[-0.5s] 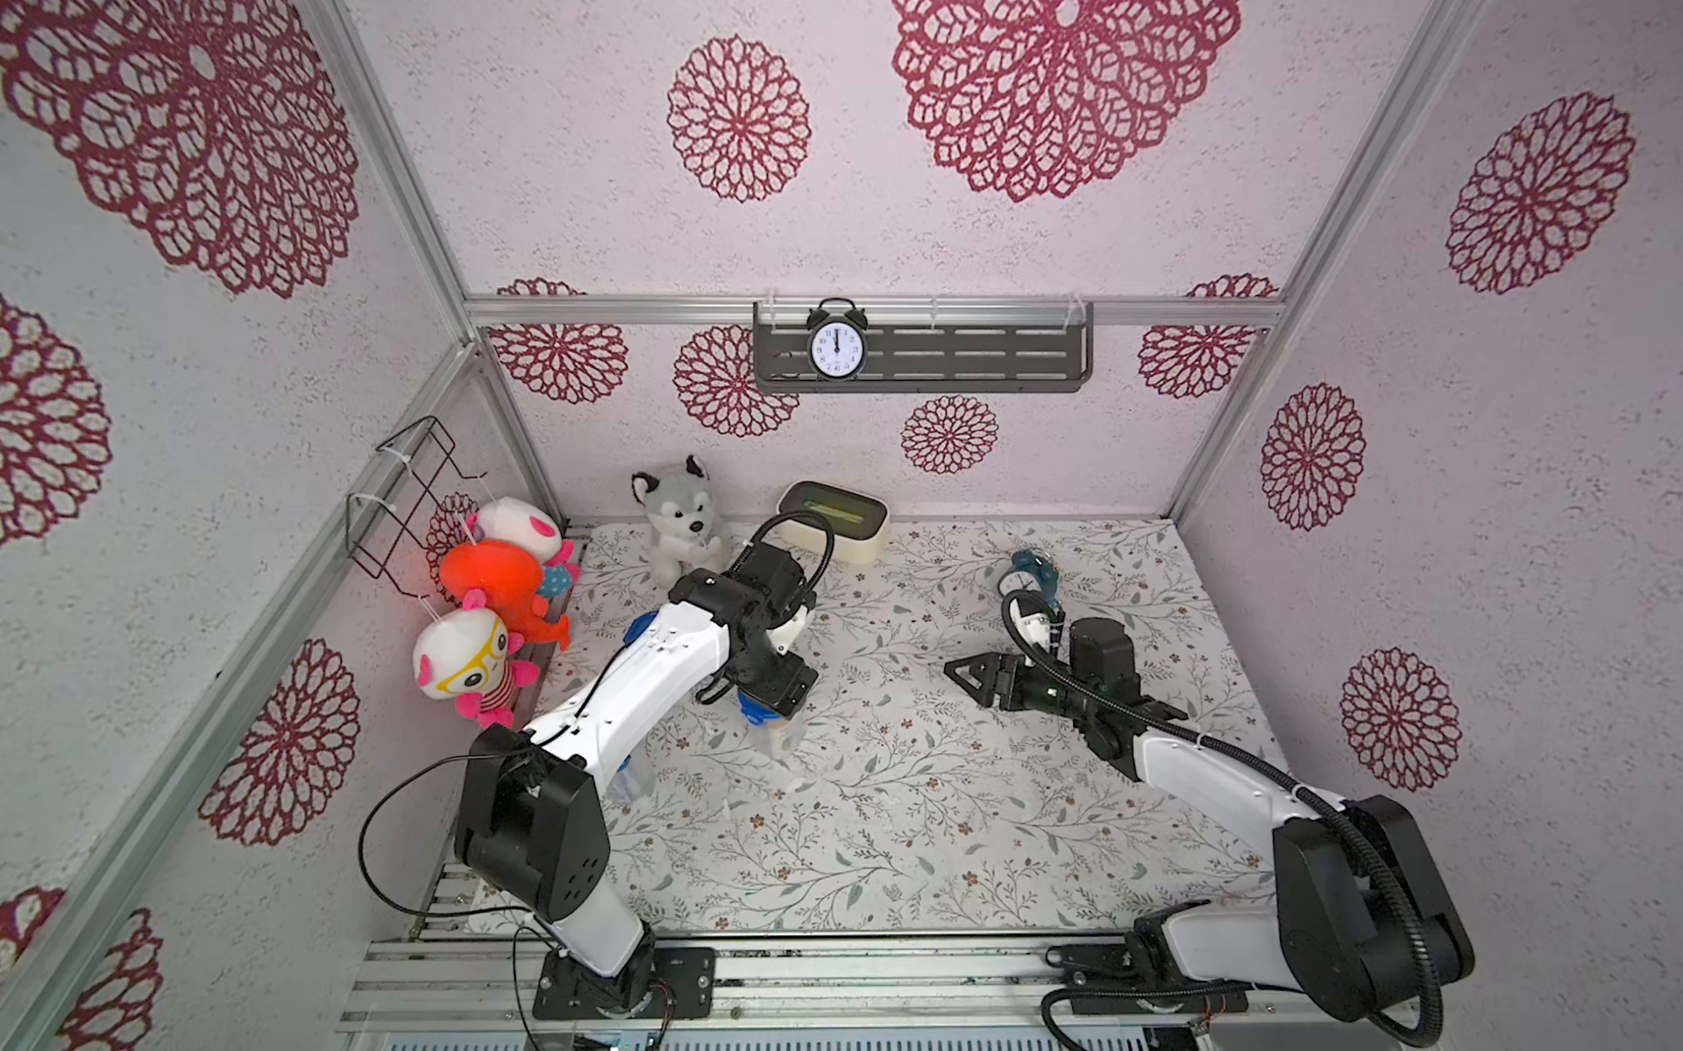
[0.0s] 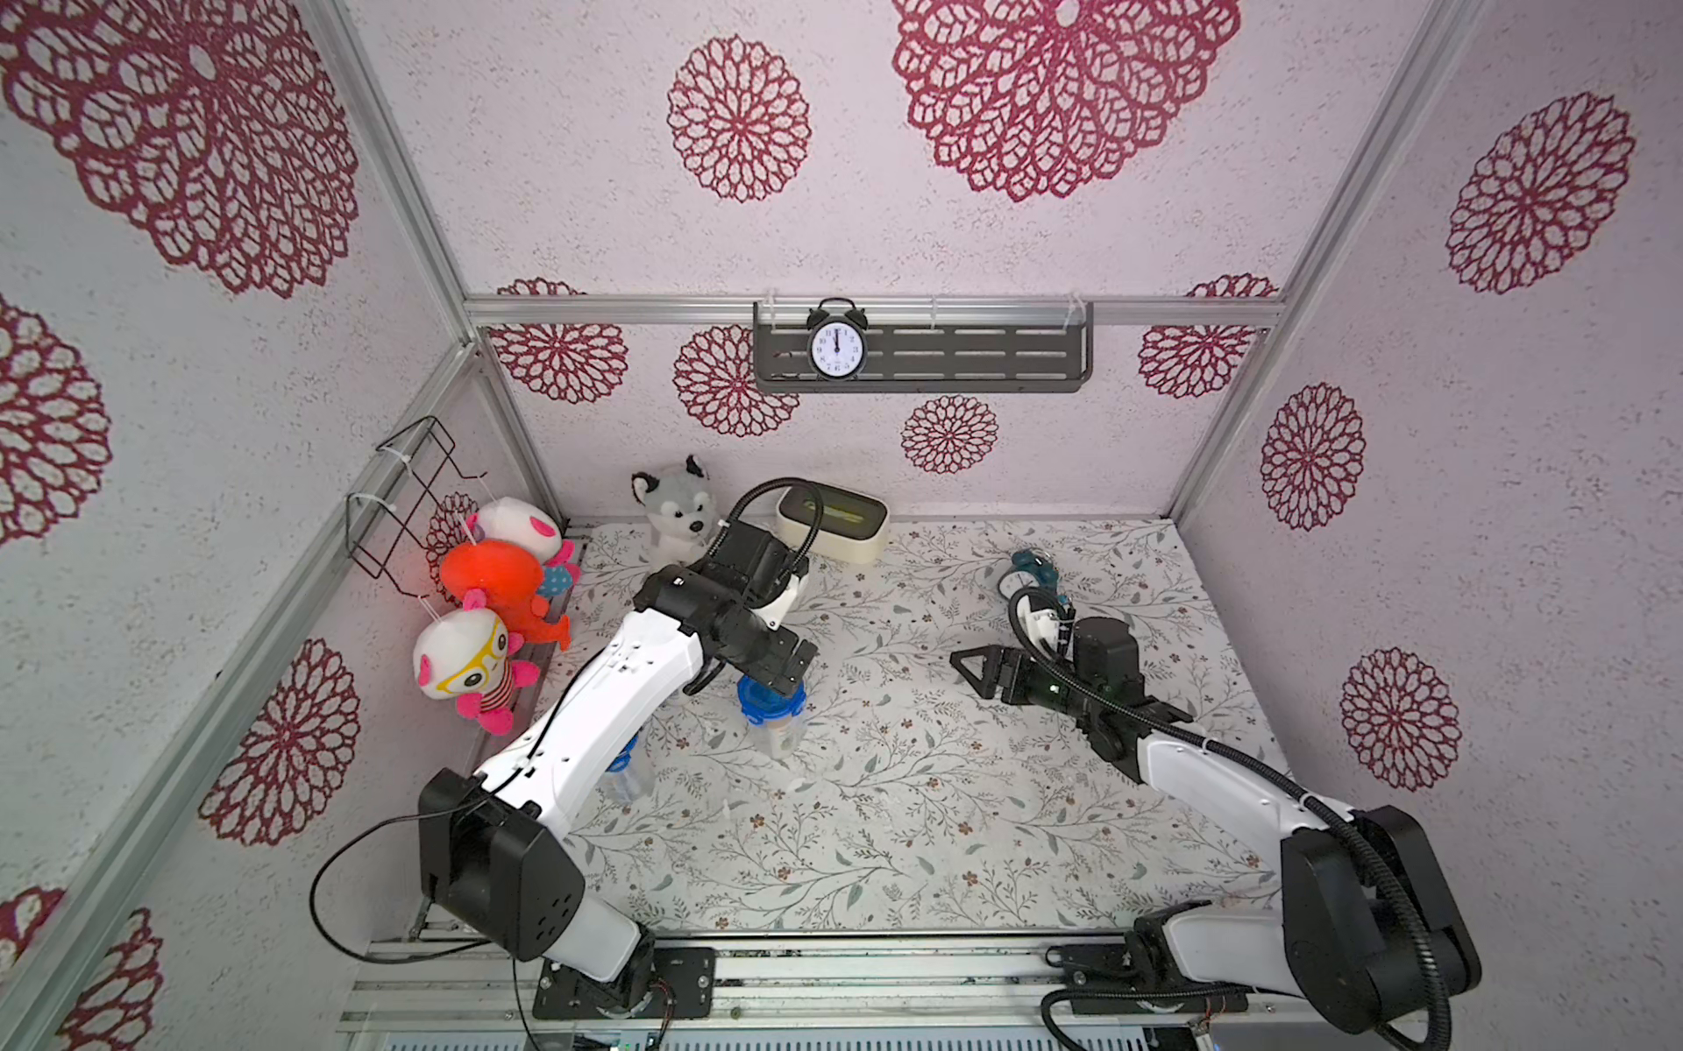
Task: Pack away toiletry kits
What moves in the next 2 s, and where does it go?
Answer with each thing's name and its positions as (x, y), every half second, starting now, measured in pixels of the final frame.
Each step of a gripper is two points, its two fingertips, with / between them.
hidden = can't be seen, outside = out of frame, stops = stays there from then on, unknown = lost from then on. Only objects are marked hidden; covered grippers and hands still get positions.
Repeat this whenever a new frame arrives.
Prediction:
robot's left gripper: (738, 637)/(797, 671) (550, 610)/(632, 588) (536, 674)/(604, 643) (545, 645)/(613, 620) (550, 637)/(618, 614)
robot's right gripper: (953, 658)/(983, 660) (1056, 603)/(1120, 617) (1092, 662)/(1158, 674) stops

